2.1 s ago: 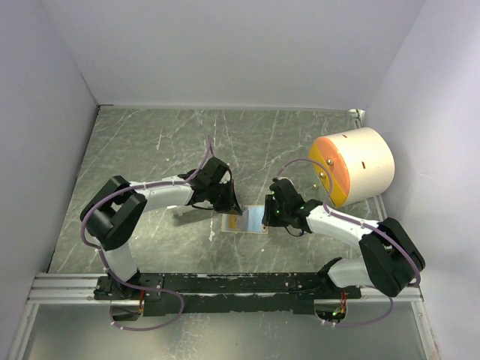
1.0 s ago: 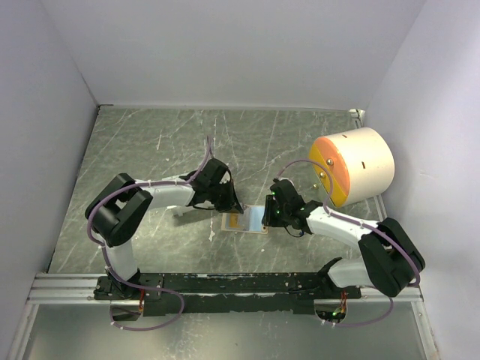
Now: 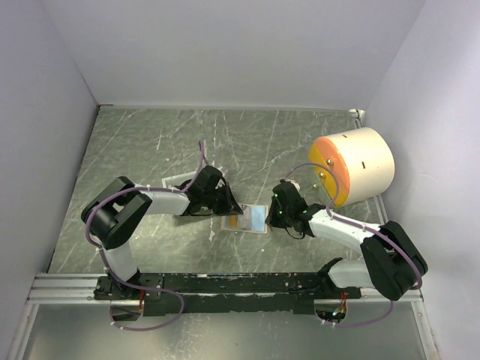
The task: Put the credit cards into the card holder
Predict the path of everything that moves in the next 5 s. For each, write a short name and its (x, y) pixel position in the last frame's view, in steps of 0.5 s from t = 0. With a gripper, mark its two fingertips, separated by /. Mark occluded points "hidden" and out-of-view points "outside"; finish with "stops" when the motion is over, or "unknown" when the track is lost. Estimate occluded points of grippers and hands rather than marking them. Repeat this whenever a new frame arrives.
robot's right gripper: (266, 221)/(269, 222) (265, 221)/(268, 222) (265, 221)/(268, 222) (261, 218)/(268, 219) (260, 212)/(266, 213) (263, 215)/(267, 216) (263, 215)/(267, 216) (263, 215)/(267, 216) (263, 215)/(267, 216) (258, 208)/(267, 209) (256, 218)/(264, 220)

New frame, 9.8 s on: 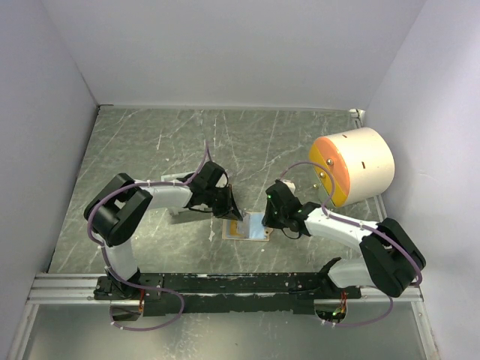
robot's right gripper: (263, 222)/(266, 222) (264, 222)/(266, 222) (264, 222)/(266, 222) (263, 222)/(268, 223) (263, 225)/(268, 226) (264, 228)/(267, 229) (264, 228)/(267, 229) (264, 228)/(267, 229) (266, 228)/(270, 229) (259, 232)/(264, 232) (260, 231)/(264, 232)

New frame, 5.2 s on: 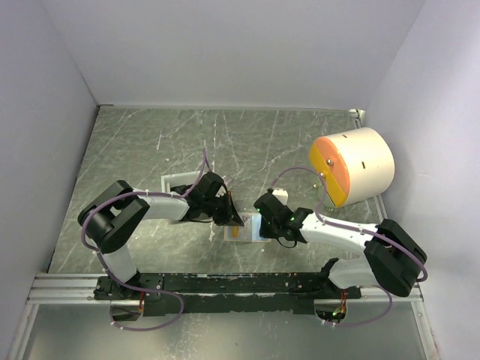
robot's right gripper: (261, 231)/(264, 232) (261, 231)/(263, 232) (261, 231)/(263, 232) (261, 232)/(263, 232) (260, 231)/(263, 231) (260, 231)/(263, 231) (260, 231)/(263, 231) (262, 228)/(268, 228) (268, 224)/(272, 224) stops

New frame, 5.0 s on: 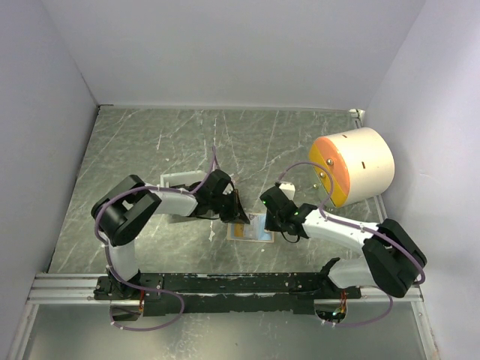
silver credit card: (251, 227) (252, 227) (252, 227) (253, 227) (257, 228) (259, 229) stops
robot's left gripper: (249, 223)/(249, 223) (250, 223)/(250, 223) (238, 221)/(246, 219) (240, 222)/(250, 220) (249, 227)/(258, 225) (255, 225)/(264, 223) (242, 219)/(254, 217) (225, 217)/(238, 213) (231, 216)/(244, 212) (231, 219)/(244, 215) (232, 221)/(245, 217)
robot's right gripper: (266, 224)/(272, 225) (265, 224)/(272, 225) (265, 225)/(273, 226) (266, 224)/(274, 225) (265, 225)/(273, 227) (265, 225)/(272, 226) (265, 223)/(274, 225) (248, 224)/(253, 225) (246, 226)/(249, 226) stops

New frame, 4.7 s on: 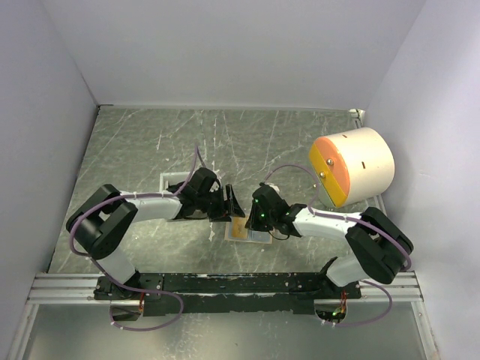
robot's left gripper: (231, 219)/(244, 215) (233, 220)/(246, 217) (238, 222)/(250, 218) (248, 219)/(260, 215) (257, 218)/(269, 215) (221, 198)/(236, 196) (151, 182)/(161, 175) (150, 197)/(153, 193) (156, 201)/(159, 197) stops
robot's right gripper: (246, 226)/(249, 226) (246, 226)/(249, 226) (248, 224)/(255, 225) (257, 220)/(266, 221) (268, 219)/(277, 220) (249, 204)/(258, 205) (205, 185)/(218, 186) (167, 188)/(183, 189) (159, 189)/(175, 191) (161, 188)/(167, 189) (164, 189)/(165, 189)

